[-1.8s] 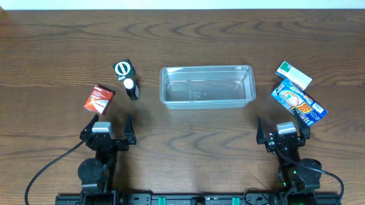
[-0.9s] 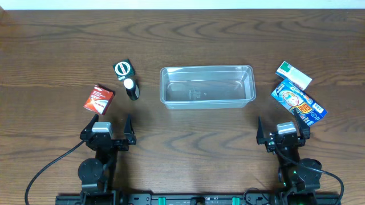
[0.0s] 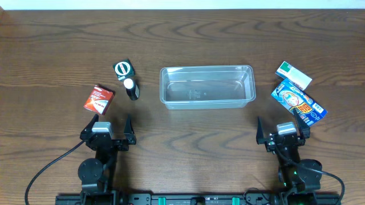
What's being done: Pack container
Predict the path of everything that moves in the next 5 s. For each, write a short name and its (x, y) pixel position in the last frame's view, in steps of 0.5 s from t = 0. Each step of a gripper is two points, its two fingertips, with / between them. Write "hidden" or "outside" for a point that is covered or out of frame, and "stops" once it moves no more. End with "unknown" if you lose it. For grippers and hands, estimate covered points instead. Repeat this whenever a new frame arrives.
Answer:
blue Kool Fever box: (299, 102) (299, 102) (299, 102) (299, 102) (299, 102) (297, 104) (293, 106) (290, 109) (292, 92) (267, 72) (235, 71)
robot's right gripper: (260, 117)/(293, 110) (268, 96)/(305, 88) (268, 65)/(303, 54) (288, 73)/(319, 68) (280, 84)/(306, 81) (278, 96)/(296, 93) (288, 97)/(294, 97) (291, 98)/(291, 98) (293, 83)/(293, 83) (273, 58)/(273, 58) (229, 64)/(229, 64)

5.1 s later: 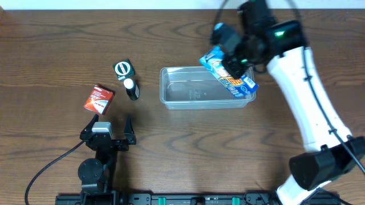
blue Kool Fever box: (229, 72) hidden hidden hidden hidden hidden hidden hidden hidden hidden (222, 91)
robot's right gripper: (223, 64)/(223, 64) (222, 58)/(222, 58) (220, 60)/(220, 60) (208, 78)/(208, 78) (209, 86)/(209, 86) (212, 86)/(212, 86) (216, 84)/(216, 84) (214, 81)/(214, 81) (216, 82)/(216, 82) (216, 85)/(216, 75) (216, 89)/(217, 71)

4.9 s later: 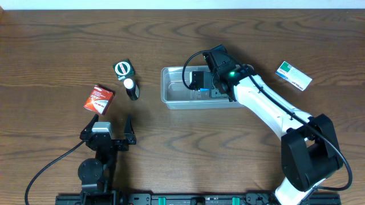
robot's right gripper: (216, 89)/(217, 71) (213, 86)/(214, 65) (217, 72)/(232, 43) (261, 62)/(292, 58) (287, 54)/(316, 59) (285, 67)/(308, 76) (289, 60)/(317, 57) (278, 76)/(302, 71) (279, 81)/(300, 79) (286, 85)/(299, 86) (286, 86)/(295, 87)

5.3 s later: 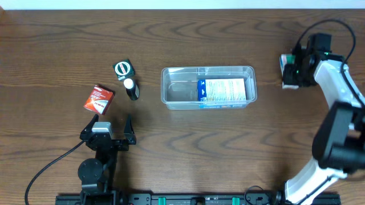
blue Kool Fever box: (222, 91) (222, 91) (222, 91) (222, 91) (222, 91) (222, 91) (222, 92) (222, 95) (223, 96) stops
white and green box: (290, 71) (241, 70) (224, 78) (219, 90) (222, 91) (227, 90) (231, 91) (233, 95) (234, 96) stops
robot's right gripper: (284, 76)/(294, 77) (239, 71)/(247, 65) (224, 89)/(229, 81) (224, 95)/(227, 87) (234, 92)/(237, 84) (235, 92)/(239, 82) (233, 93)/(239, 79) (216, 100)/(224, 90) (219, 97)/(219, 97) (225, 105)/(225, 105) (232, 102)/(232, 102)

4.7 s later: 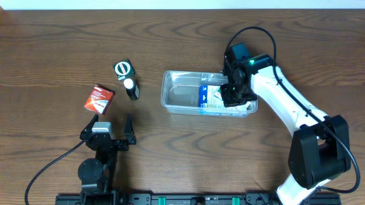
robot's left gripper: (98, 115)/(129, 116) (98, 115)/(129, 116) (98, 115)/(129, 116) (98, 115)/(129, 116) (98, 115)/(129, 116) (98, 115)/(129, 116) (98, 115)/(129, 116) (98, 115)/(129, 116) (98, 115)/(129, 116) (100, 116)/(129, 116) (105, 106)/(134, 106)
robot's right gripper: (230, 102)/(230, 102) (234, 101)/(234, 101) (234, 105)/(234, 105) (233, 106)/(233, 106) (232, 107)/(232, 107) (235, 99)/(235, 99) (226, 92)/(228, 91) (209, 89)/(225, 81) (266, 76)/(296, 80) (280, 75)/(312, 81) (280, 75)/(312, 81)

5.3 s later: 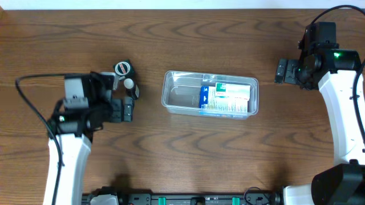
small red box: hidden hidden (99, 100) (99, 100) (99, 100) (99, 100) (100, 101) (117, 84) (134, 68) (160, 59) (190, 61)
robot's left gripper: (103, 102)/(131, 105) (81, 92)/(109, 95) (80, 98)/(106, 103) (84, 100)/(108, 105) (90, 100)/(112, 106) (92, 101)/(110, 105) (94, 102)/(108, 104) (83, 88)/(98, 89) (106, 69)/(120, 71) (164, 51)/(176, 57) (186, 63)/(198, 66)

